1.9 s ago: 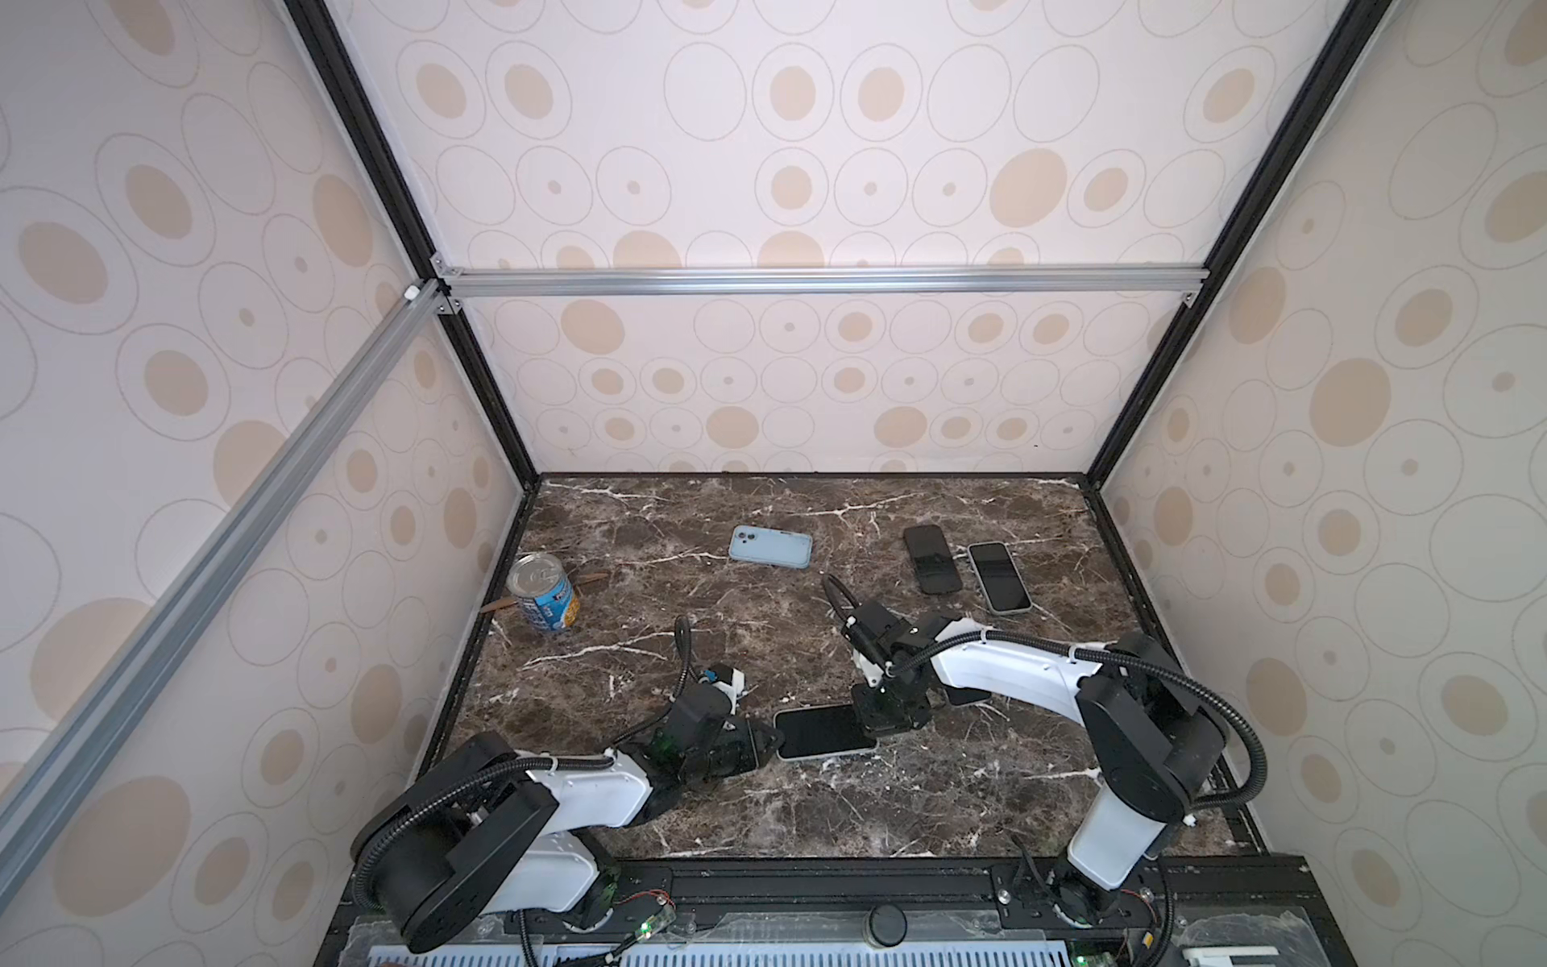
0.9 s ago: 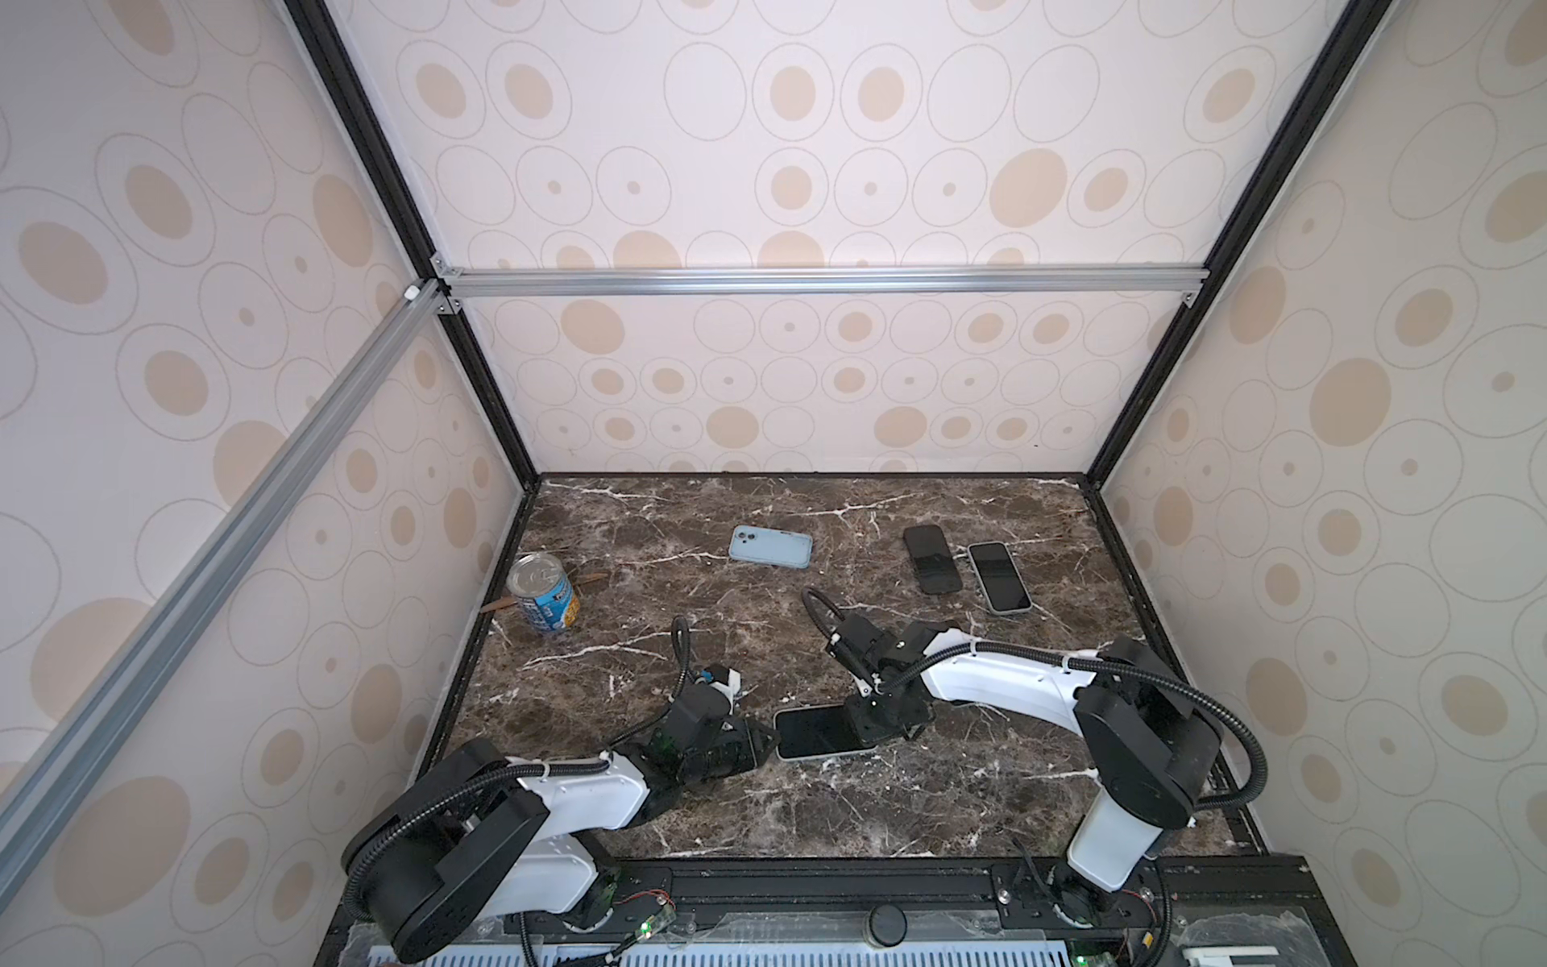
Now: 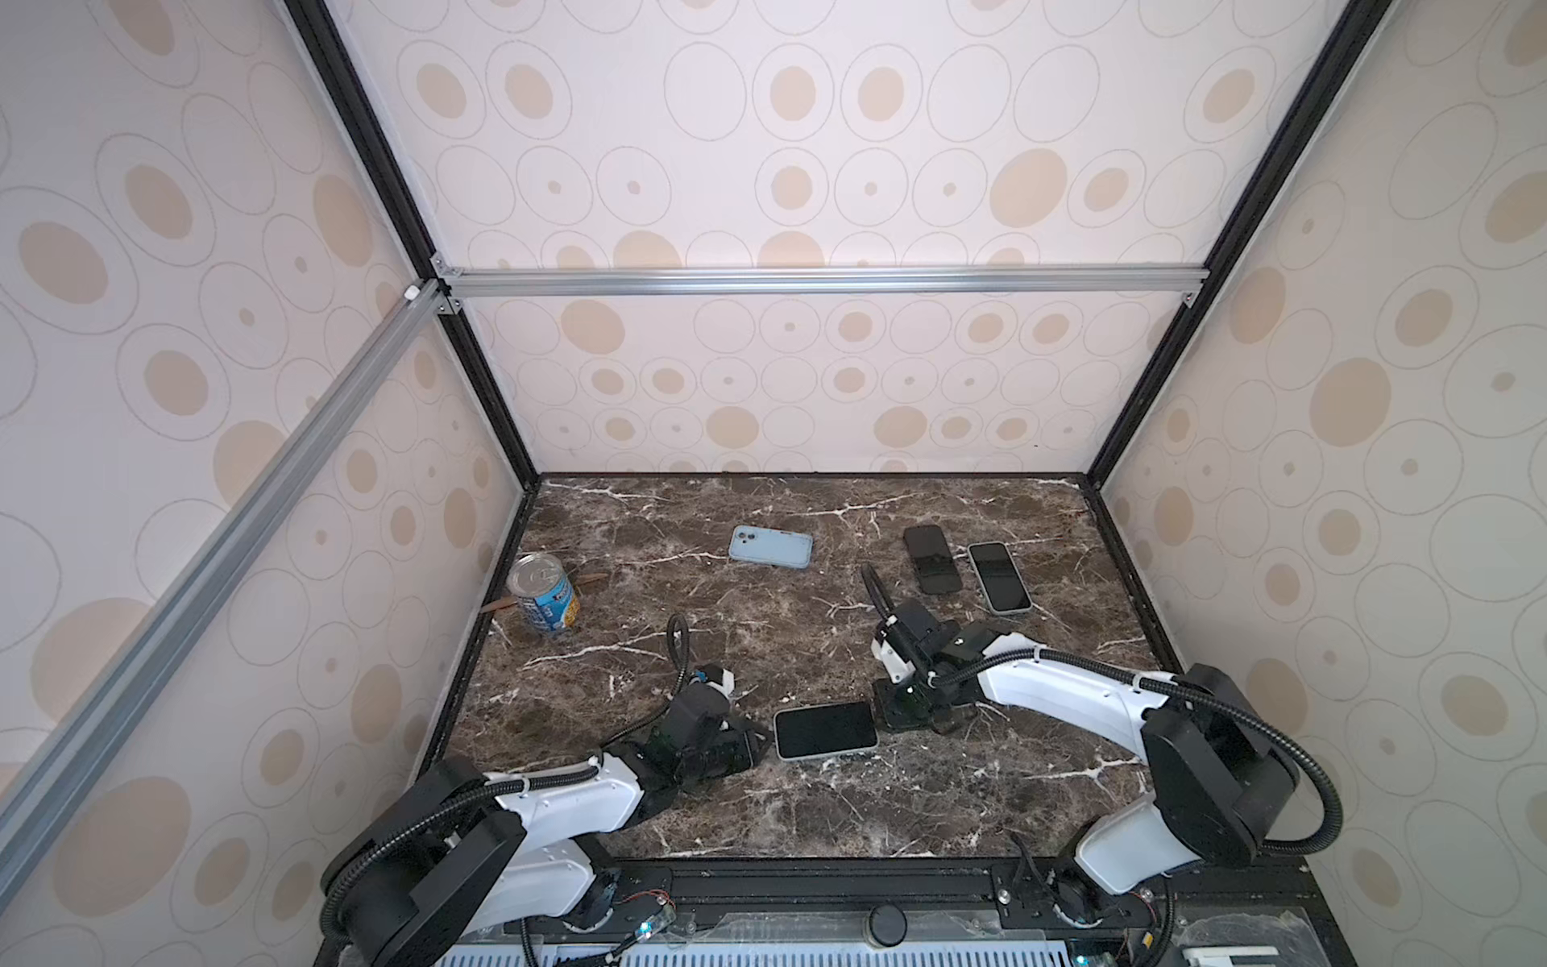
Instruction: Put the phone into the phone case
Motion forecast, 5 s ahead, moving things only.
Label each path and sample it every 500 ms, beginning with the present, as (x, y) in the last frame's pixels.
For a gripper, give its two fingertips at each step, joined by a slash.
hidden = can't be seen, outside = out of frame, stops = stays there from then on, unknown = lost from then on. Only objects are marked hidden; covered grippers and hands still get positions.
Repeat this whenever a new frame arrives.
robot's left gripper: (761, 741)/(772, 737) (771, 735)/(780, 731) (772, 731)/(780, 728) (770, 732)/(779, 729) (761, 735)/(771, 732) (765, 730)/(775, 727) (765, 733)/(774, 730) (764, 733)/(774, 729) (756, 726)/(766, 723) (710, 642)/(742, 644) (685, 652)/(735, 681)
robot's right gripper: (877, 725)/(887, 723) (862, 723)/(866, 722) (864, 727)/(868, 726) (861, 724)/(870, 721) (854, 689)/(863, 688) (859, 700)/(863, 699) (858, 705)/(862, 704) (856, 711)/(861, 709) (856, 714)/(871, 702) (807, 711)/(829, 661) (827, 757)/(825, 702)

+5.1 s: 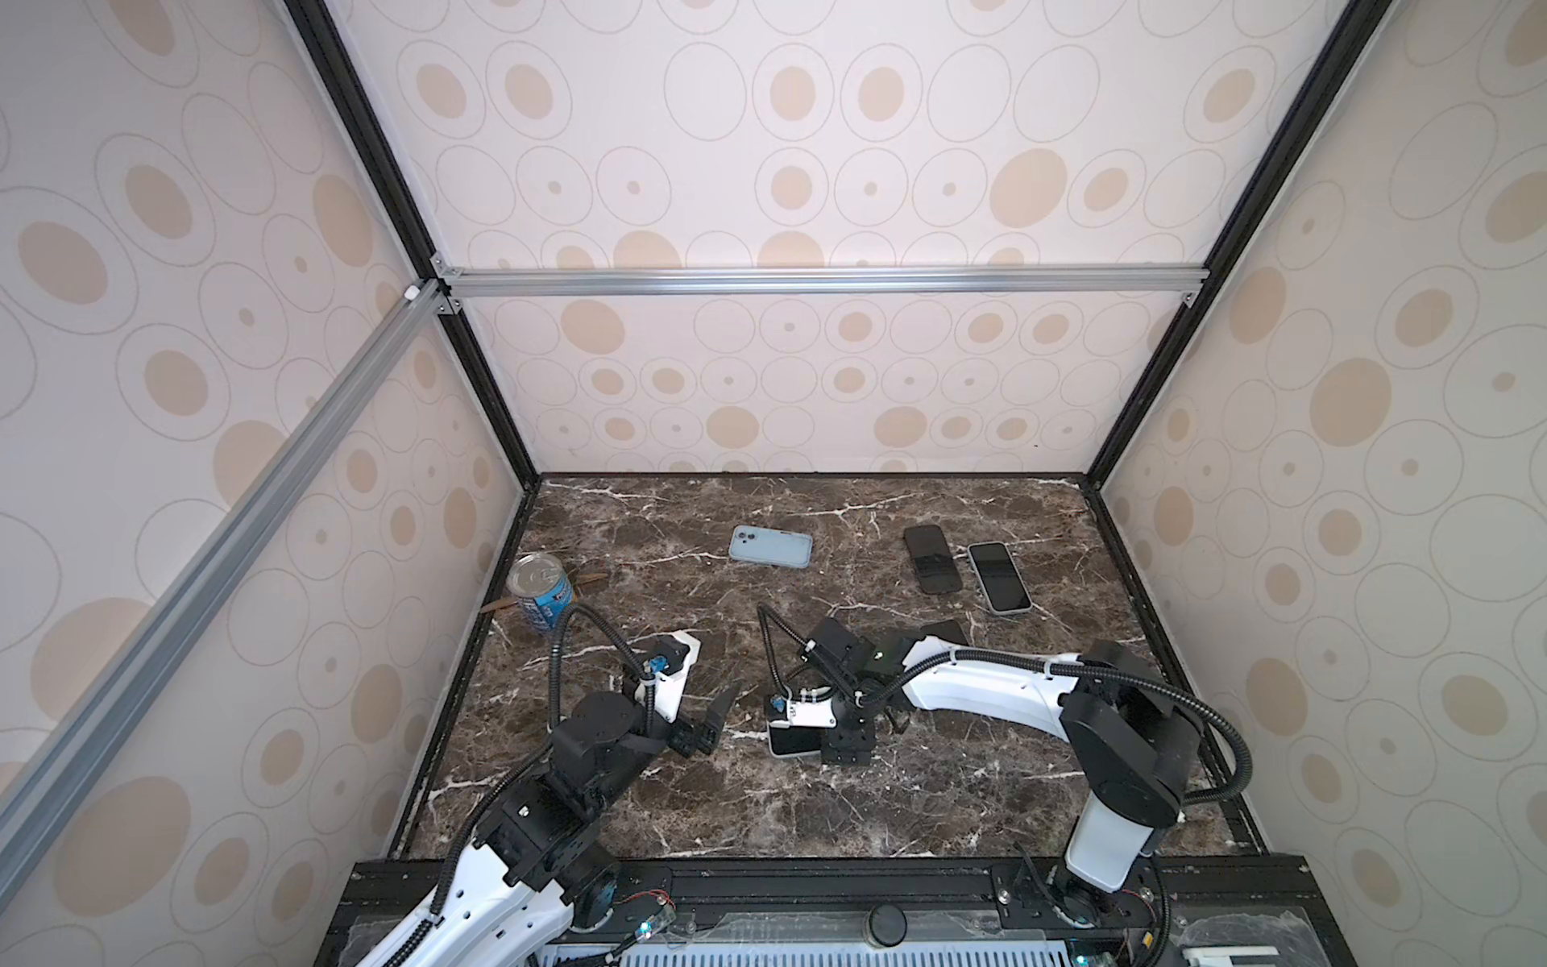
black phone in white case: (817, 728) (817, 728) (837, 684) (858, 640) (865, 595) (869, 572) stops
robot's left gripper: (682, 651)/(736, 683) (686, 651)/(740, 684) (686, 651)/(740, 684) (686, 651)/(740, 683) (686, 650)/(739, 683) (684, 650)/(738, 682) (682, 648)/(736, 680) (688, 650)/(739, 681) (757, 631)/(799, 661) (799, 620)/(837, 654) (799, 623)/(836, 657)
robot's right gripper: (828, 760)/(825, 706) (821, 757)/(817, 702) (821, 743)/(823, 696) (841, 660)/(869, 634) (847, 598)/(883, 588) (851, 573)/(888, 570) (844, 567)/(893, 565) (874, 552)/(931, 551) (943, 664)/(1002, 666) (932, 678)/(987, 680) (935, 677)/(986, 676)

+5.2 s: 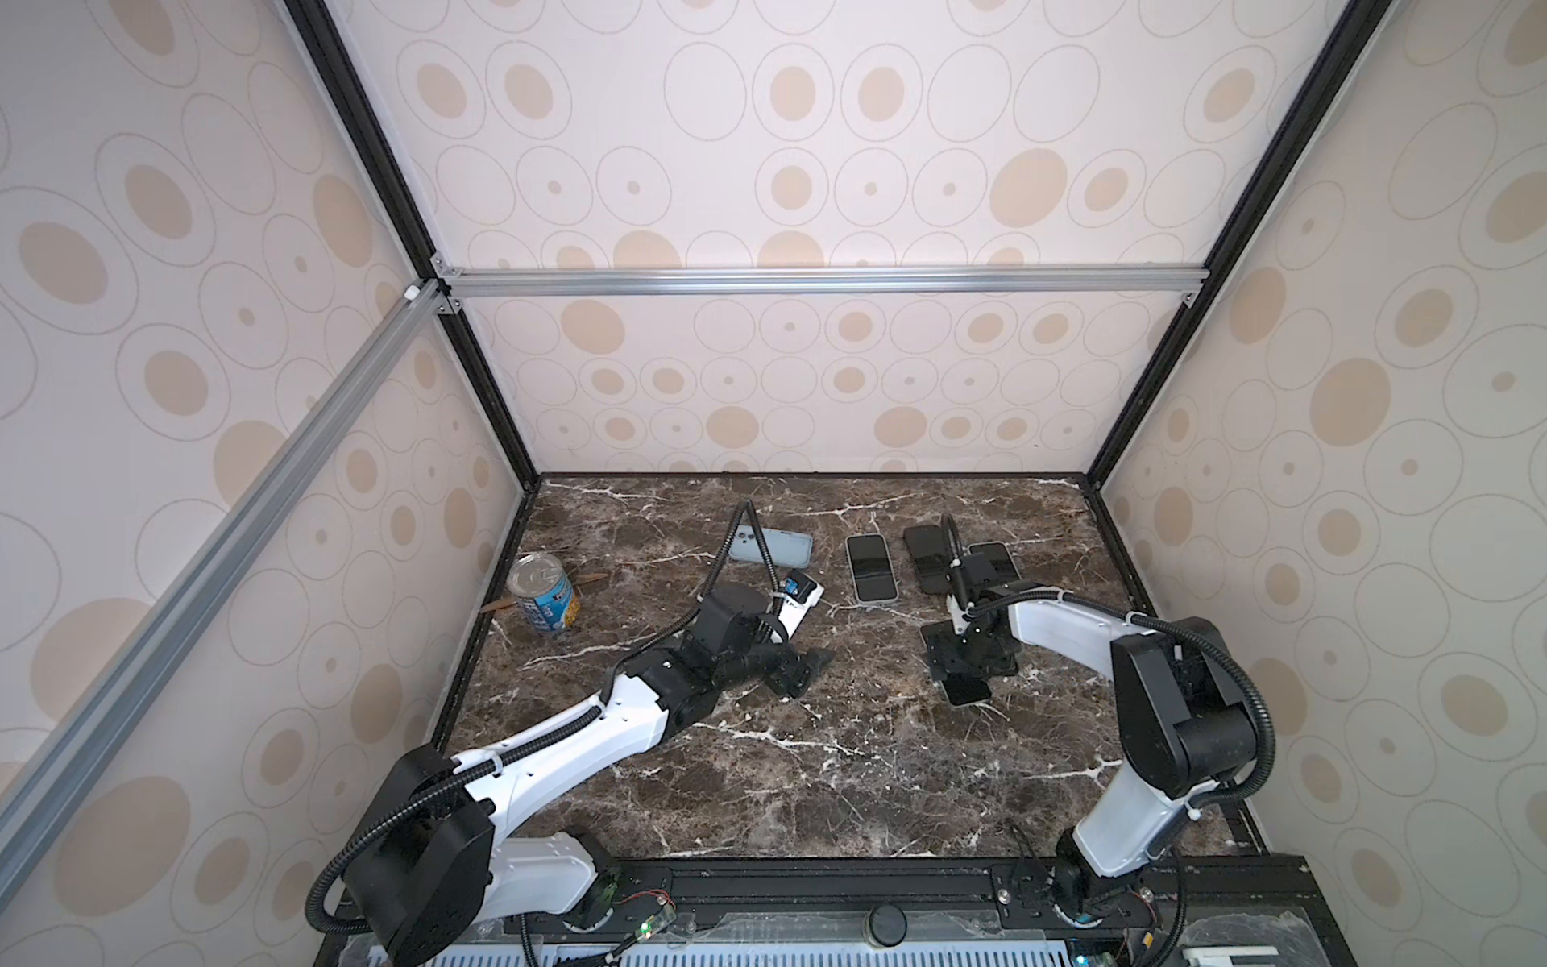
black phone: (955, 662) (955, 662) (921, 674) (899, 653) (874, 657) (856, 660) (850, 662) (835, 639) (810, 596) (793, 586) (786, 595)
robot's left gripper: (795, 622)/(833, 654) (790, 621)/(828, 653) (786, 626)/(828, 653) (792, 633)/(829, 643) (812, 633)/(839, 636) (818, 640)/(832, 641) (828, 639)/(830, 639) (807, 630)/(809, 630) (779, 581)/(780, 583) (739, 612)/(739, 616) (727, 622)/(727, 626)
robot's right gripper: (935, 671)/(982, 669) (936, 670)/(975, 668) (904, 688)/(940, 677) (886, 670)/(920, 654) (856, 685)/(886, 658) (844, 683)/(873, 654) (842, 684)/(870, 654) (837, 654)/(883, 615) (894, 584)/(936, 556) (879, 608)/(894, 573) (847, 622)/(849, 596)

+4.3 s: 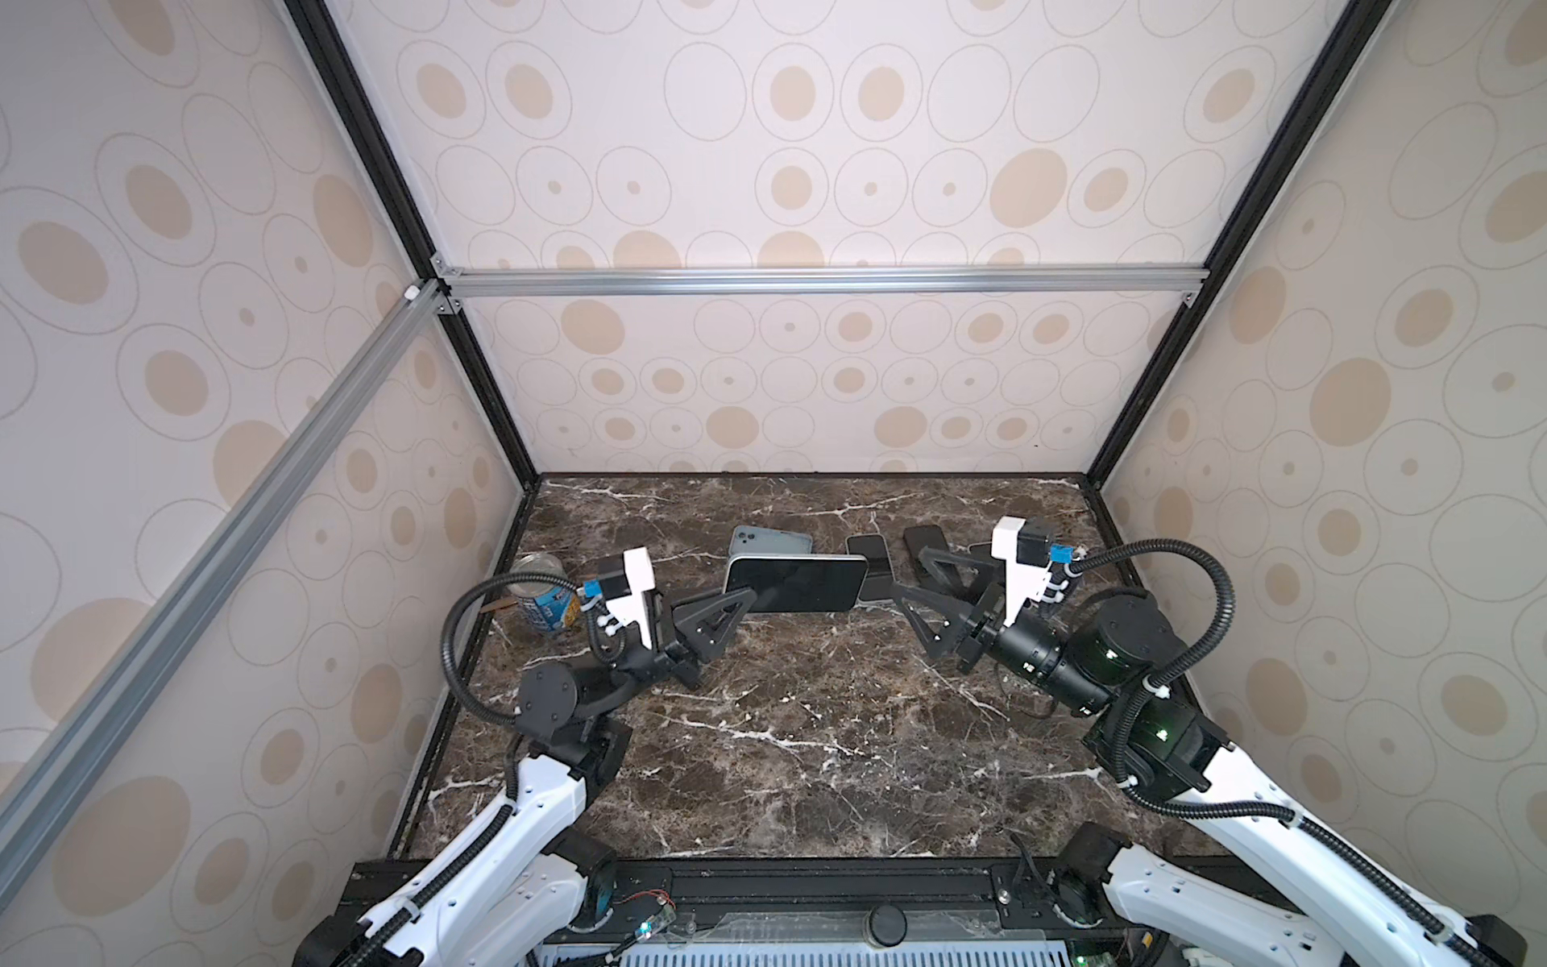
black phone: (795, 583) (788, 591) (781, 600) (776, 607) (817, 584) (873, 554) (911, 566) (922, 578) stops
light blue phone case: (771, 546) (771, 546) (771, 546) (771, 546) (771, 546) (771, 546) (771, 546) (771, 546) (769, 552) (763, 571) (761, 617)
robot's left gripper: (747, 592)/(748, 596) (728, 620)/(728, 624) (727, 622)/(727, 626) (726, 618)/(726, 622) (707, 566)/(720, 605) (720, 505)/(747, 499) (779, 536)/(795, 533) (780, 544)/(792, 543) (776, 545)/(785, 545) (763, 574)/(773, 574) (764, 623)/(775, 622)
robot's right gripper: (895, 587)/(920, 556) (853, 619)/(858, 594) (844, 618)/(844, 600) (832, 615)/(832, 612) (857, 591)/(858, 588) (907, 576)/(909, 574) (952, 591)/(955, 588) (954, 604)/(956, 602) (961, 607)/(964, 605) stops

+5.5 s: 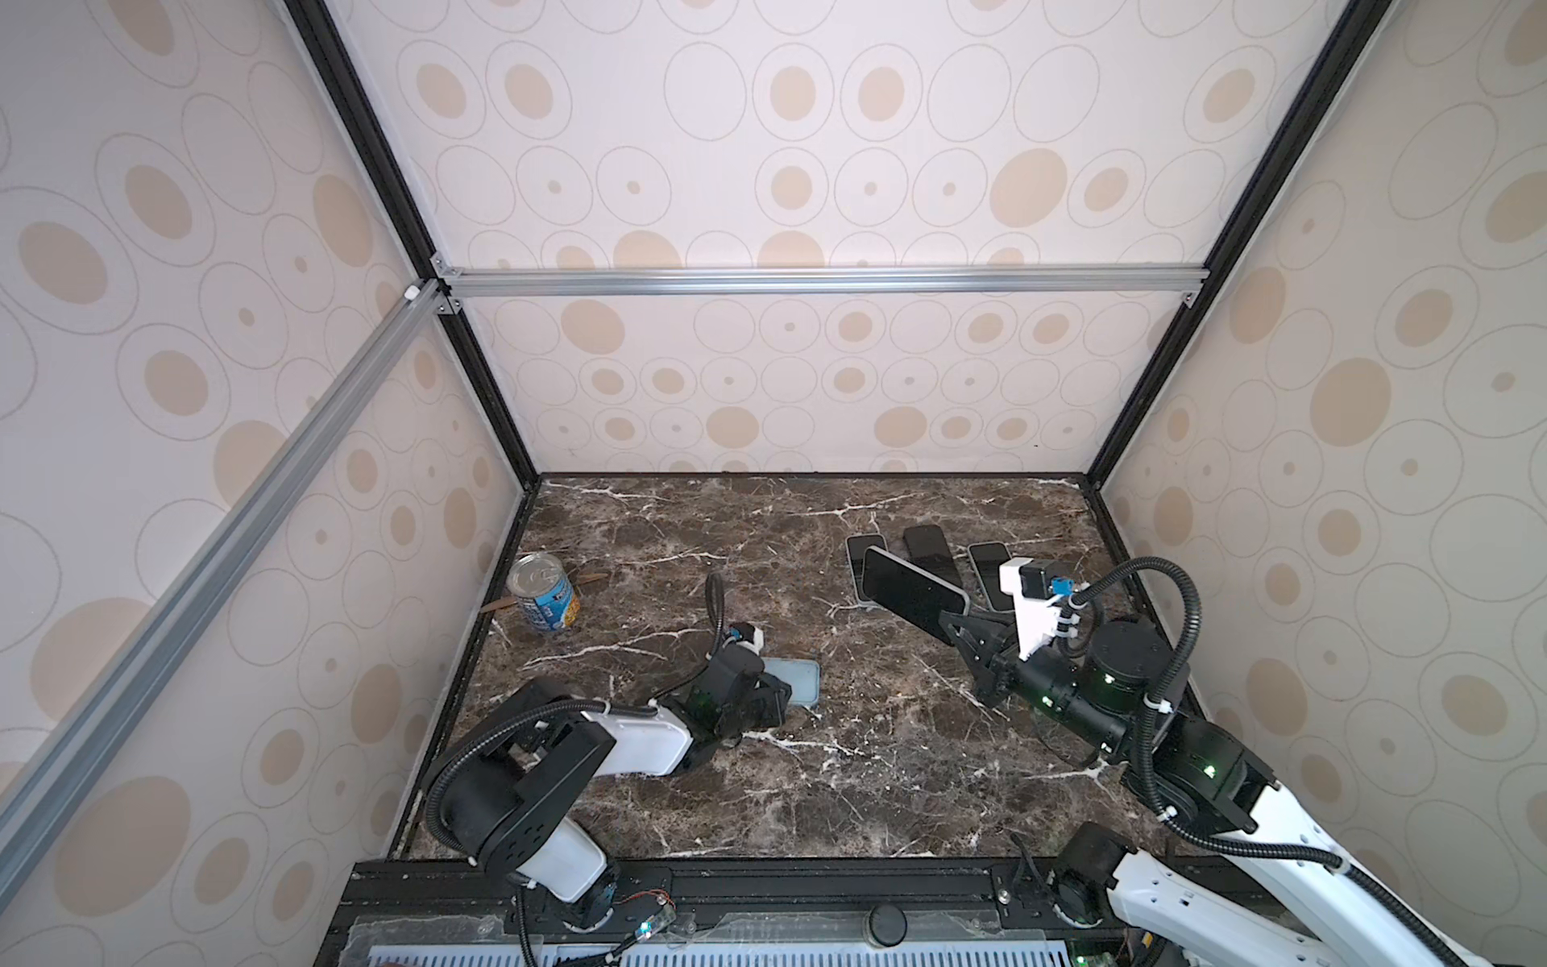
black phone: (914, 595) (876, 614) (839, 639) (804, 672) (773, 700) (770, 701) stops
light blue phone case: (773, 679) (766, 699) (761, 711) stops
robot's left gripper: (779, 697)/(790, 696) (761, 700)/(773, 698) (698, 646)/(719, 644) (698, 704)/(717, 697) (711, 710)/(725, 704) (715, 711)/(729, 704) (716, 710)/(730, 703) (714, 709)/(728, 702) (711, 712)/(725, 705) stops
robot's right gripper: (945, 614)/(947, 612) (911, 619)/(913, 618) (858, 655)/(860, 655) (807, 692)/(810, 693) (792, 700)/(794, 701) (791, 702)/(793, 703) (787, 703)/(789, 704) (788, 702)/(789, 704) (792, 710)/(804, 717) (798, 702)/(814, 707) (807, 712)/(819, 715)

